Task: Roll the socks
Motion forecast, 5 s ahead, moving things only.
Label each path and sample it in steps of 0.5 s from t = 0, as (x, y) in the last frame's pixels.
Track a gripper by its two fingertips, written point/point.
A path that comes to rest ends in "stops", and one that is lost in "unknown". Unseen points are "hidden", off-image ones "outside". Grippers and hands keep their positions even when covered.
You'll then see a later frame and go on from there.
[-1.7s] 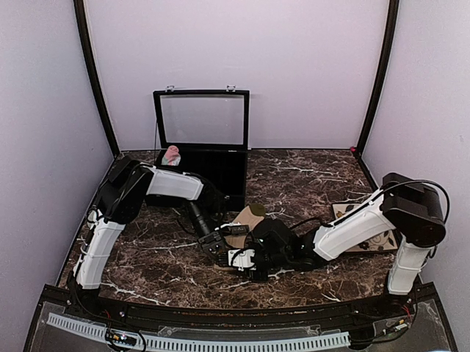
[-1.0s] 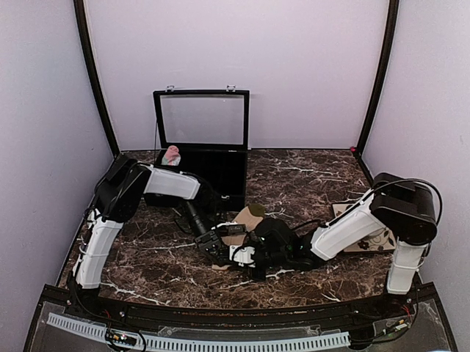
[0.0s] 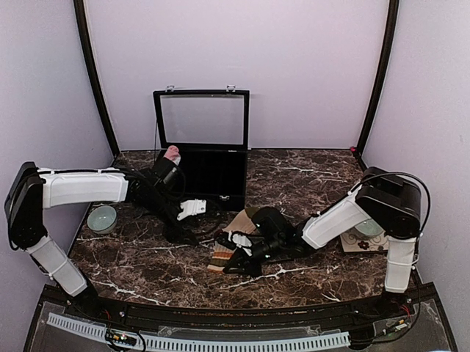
robot's left gripper: (199, 226)/(197, 243) (216, 258)/(209, 273) (221, 265)/(217, 274) (222, 266)/(222, 268) (220, 267)/(220, 267) (216, 270)/(216, 270) (213, 267)/(213, 267) stops
robot's right gripper: (228, 273)/(228, 272) (232, 273)/(232, 272) (233, 273)/(233, 272) (235, 275)/(237, 267) (254, 272)/(265, 255) (265, 248)/(281, 226) (244, 265)/(247, 250) (224, 278)/(223, 266) (223, 275)/(223, 263) (222, 271)/(221, 260) (223, 269)/(223, 264)

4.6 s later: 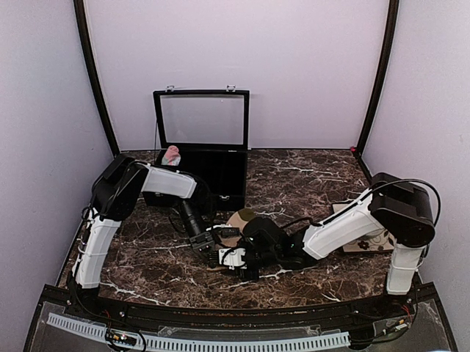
robot's left gripper: (213, 266)/(213, 266) (212, 265)/(213, 266) (202, 234)/(203, 252) (213, 248)/(205, 270) (222, 253)/(215, 272) (223, 261)/(221, 268) (228, 264)/(227, 265) (216, 262)/(215, 263) (216, 262)/(216, 263) (217, 263)/(217, 264) (217, 267)/(217, 267)
robot's right gripper: (223, 272)/(222, 262) (223, 267)/(223, 266) (229, 268)/(229, 266) (230, 266)/(230, 265) (230, 266)/(230, 265) (230, 265)/(231, 265) (237, 265)/(241, 259) (250, 269)/(262, 249) (271, 259)/(287, 237) (240, 275)/(242, 259) (227, 278)/(226, 265)

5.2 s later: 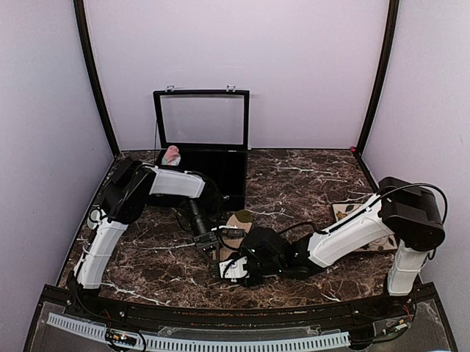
robot's left gripper: (217, 267)/(216, 267) (216, 267)/(216, 268) (214, 261)/(213, 264) (184, 207)/(191, 226) (178, 197)/(184, 215) (212, 246)/(208, 258) (218, 261)/(214, 271) (220, 260)/(218, 266) (225, 262)/(224, 263) stops
robot's right gripper: (227, 275)/(225, 262) (228, 269)/(227, 260) (228, 268)/(228, 266) (229, 271)/(229, 270) (230, 270)/(230, 269) (231, 269)/(232, 268) (232, 268)/(232, 268) (232, 268)/(232, 267) (234, 270)/(239, 264) (260, 261)/(278, 246) (272, 236)/(289, 218)

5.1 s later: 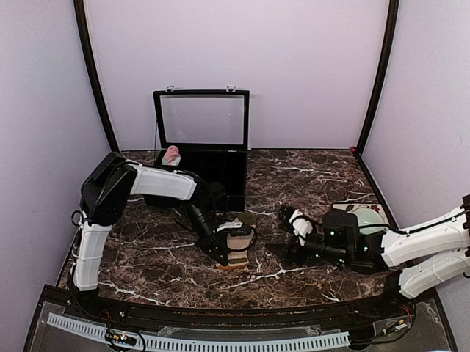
robot's right gripper: (267, 246)/(279, 227) (238, 280)/(239, 265) (234, 273)/(233, 261) (235, 267)/(235, 267) (233, 266)/(233, 265) (239, 274)/(240, 263) (255, 261)/(270, 230) (257, 269)/(265, 241) (233, 281)/(231, 262) (232, 275)/(230, 257) (233, 271)/(232, 261)

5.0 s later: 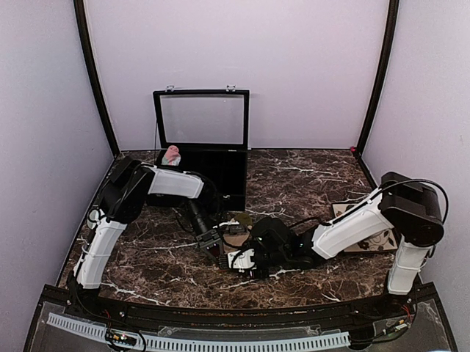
robot's left gripper: (222, 265)/(222, 265) (219, 260)/(219, 262) (204, 245)/(204, 251) (212, 254)/(211, 259) (205, 240)/(204, 248) (215, 251)/(211, 259) (218, 260)/(215, 268) (221, 259)/(217, 268) (222, 259)/(220, 263) (228, 263)/(227, 266) (228, 262)/(227, 264)
robot's right gripper: (233, 271)/(232, 261) (231, 269)/(231, 266) (227, 268)/(227, 266) (228, 269)/(229, 268) (230, 269)/(230, 268) (230, 269)/(231, 268) (230, 268)/(231, 268) (231, 268)/(231, 267) (232, 267)/(232, 267) (238, 259)/(250, 250) (282, 248)/(302, 236)

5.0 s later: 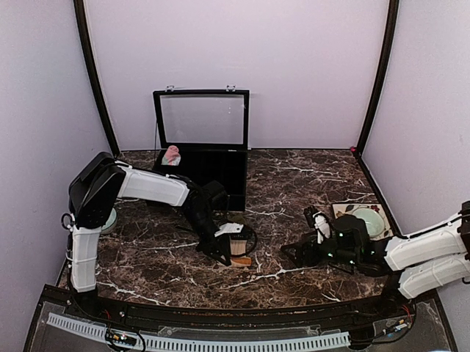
robot's left gripper: (228, 262)/(227, 264) (226, 260)/(225, 261) (224, 262)/(224, 262) (223, 262)/(223, 262) (218, 256)/(217, 261) (203, 249)/(201, 262) (198, 235)/(190, 260) (214, 240)/(204, 267) (220, 251)/(213, 267) (224, 256)/(221, 263) (231, 265)/(228, 270)
robot's right gripper: (282, 248)/(302, 236) (263, 267)/(269, 250) (228, 275)/(229, 260) (229, 268)/(229, 257) (227, 265)/(227, 260) (224, 264)/(225, 258) (226, 262)/(227, 257) (228, 261)/(229, 258) (228, 260)/(228, 258) (232, 262)/(234, 258) (260, 265)/(271, 249)

